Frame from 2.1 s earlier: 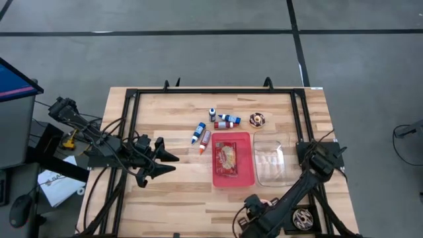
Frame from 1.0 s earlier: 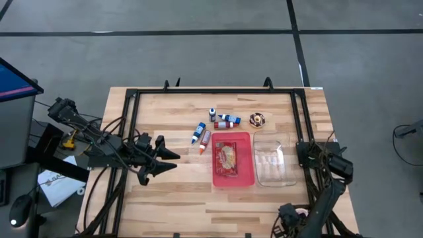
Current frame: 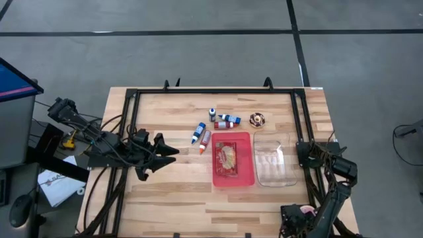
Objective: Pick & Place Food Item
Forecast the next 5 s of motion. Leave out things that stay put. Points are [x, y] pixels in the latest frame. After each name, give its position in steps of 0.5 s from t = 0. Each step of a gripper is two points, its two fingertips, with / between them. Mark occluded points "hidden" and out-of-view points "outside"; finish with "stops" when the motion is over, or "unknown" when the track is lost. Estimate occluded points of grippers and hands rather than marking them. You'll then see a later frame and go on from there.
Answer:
chocolate drizzled donut: [257, 120] [257, 120] [257, 120] [257, 120] [257, 120] [257, 120] [257, 120] [257, 120] [256, 120] [255, 116] [251, 131]
robot's left gripper: [179, 152]/[176, 159] [179, 151]/[176, 159] [178, 150]/[175, 157] [171, 144]/[169, 153] [172, 131]/[173, 139] [172, 124]/[174, 131] [172, 124]/[174, 131] [172, 124]/[174, 131] [172, 124]/[174, 131] [172, 125]/[174, 132] [174, 130]/[174, 137]
robot's right gripper: [300, 221]/[307, 217] [299, 223]/[308, 218] [256, 183]/[265, 180] [233, 120]/[242, 117] [263, 101]/[269, 96] [263, 106]/[270, 101] [257, 115]/[264, 110] [256, 118]/[264, 114] [254, 118]/[260, 115] stops

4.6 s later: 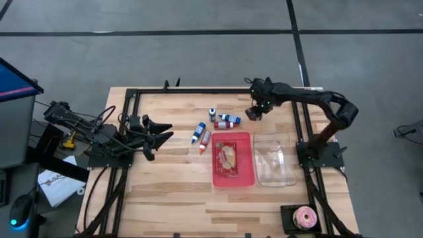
chocolate drizzled donut: [254, 114] [251, 135] [249, 146] hidden hidden hidden hidden hidden hidden [287, 219] [287, 219]
robot's left gripper: [173, 125]/[174, 132] [174, 132]/[174, 139] [172, 144]/[171, 152] [170, 151]/[169, 159] stops
robot's right gripper: [255, 114]/[258, 112] [253, 123]/[257, 122] [244, 173]/[248, 173] [270, 205]/[276, 204] [289, 221]/[294, 220] [302, 221]/[305, 220] [301, 214]/[304, 214] [300, 217]/[309, 215] [294, 217]/[306, 215] [281, 213]/[293, 211] [265, 203]/[276, 201]

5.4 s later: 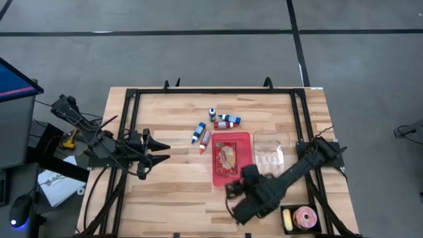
blue glue bottle: [198, 132] [198, 132] [198, 132] [198, 132] [198, 132] [198, 131] [202, 128] [220, 130] [232, 126] [232, 120] [230, 118]
robot's left gripper: [171, 147]/[170, 156] [170, 142]/[174, 148] [185, 135]/[191, 140] [190, 135]/[197, 139] [189, 137]/[195, 141] [191, 134]/[195, 137] [195, 131]/[198, 133] [212, 135]/[212, 139] [226, 131]/[226, 135] [225, 125]/[225, 129] [223, 120]/[224, 124]
robot's right gripper: [237, 180]/[248, 177] [240, 122]/[251, 118] [265, 95]/[275, 91] [273, 87]/[283, 83] [272, 87]/[281, 83] [271, 88]/[280, 84] [270, 92]/[279, 87] [268, 104]/[278, 98] [255, 120]/[264, 117] [238, 120]/[246, 120] [236, 118]/[244, 118]

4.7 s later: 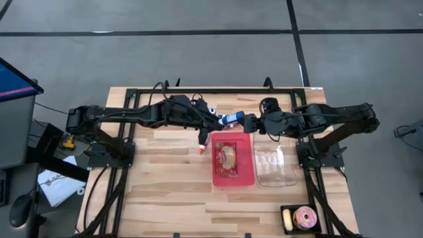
blue glue bottle: [231, 119] [229, 118] [229, 117] [230, 114] [231, 111] [252, 119] hidden hidden hidden hidden [269, 171]
robot's left gripper: [224, 122]/[224, 126] [223, 121]/[224, 125] [223, 120]/[224, 125] [224, 117]/[225, 121] [223, 117]/[225, 124] [200, 114]/[205, 125] [183, 115]/[187, 122] [186, 122]/[189, 128] [185, 120]/[189, 127] [184, 140]/[189, 146] [195, 145]/[201, 150]
robot's right gripper: [238, 120]/[246, 120] [231, 116]/[239, 117] [227, 113]/[235, 113] [227, 112]/[234, 112] [228, 110]/[233, 109] [243, 119]/[248, 119] [275, 155]/[281, 154] [272, 167]/[277, 166] [265, 168]/[275, 166] [256, 163]/[265, 162] [253, 157]/[263, 157]

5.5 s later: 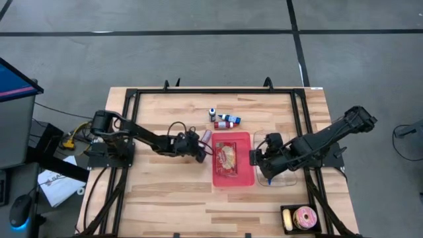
red glue bottle with orange tip: [204, 141] [204, 136] [204, 136] [205, 130] [205, 125] [205, 124] [204, 124] [204, 124] [217, 128] [248, 140] [280, 151]
robot's left gripper: [197, 142]/[203, 146] [198, 138]/[200, 141] [197, 139]/[198, 142] [199, 134]/[199, 137] [200, 130]/[201, 133] [200, 130]/[201, 133] [200, 130]/[200, 133] [194, 130]/[195, 136] [177, 130]/[177, 136] [172, 130]/[172, 136] [175, 129]/[175, 135]
robot's right gripper: [253, 156]/[263, 156] [249, 154]/[259, 154] [233, 147]/[241, 145] [219, 129]/[223, 131] [210, 127]/[215, 130] [201, 120]/[206, 123] [201, 120]/[205, 122] [201, 119]/[204, 121] [208, 128]/[212, 128] [242, 160]/[248, 160] [277, 156]/[284, 156]

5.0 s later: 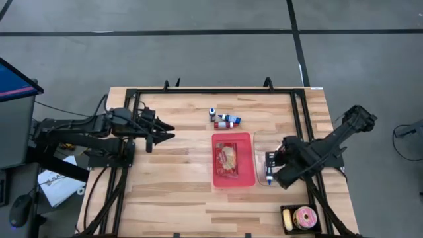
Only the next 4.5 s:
red glue bottle with orange tip: [280, 151] [275, 156] hidden hidden hidden hidden hidden hidden [274, 160] [274, 160]
blue glue bottle: [212, 115] [212, 115] [212, 115] [212, 115] [212, 115] [213, 114] [220, 108] [223, 105] [224, 103] [224, 102]
robot's left gripper: [175, 129]/[175, 135] [181, 129]/[182, 135] [200, 118]/[203, 123] [211, 108]/[214, 117] [210, 108]/[213, 115] [213, 107]/[216, 113] [217, 103]/[219, 106] [221, 96]/[221, 100] stops
robot's right gripper: [277, 156]/[284, 156] [272, 160]/[282, 158] [260, 156]/[269, 155] [255, 148]/[264, 147] [255, 148]/[264, 148] [255, 148]/[264, 148] [253, 146]/[262, 146] [256, 117]/[256, 123] [237, 109]/[234, 115] [232, 106]/[230, 111]

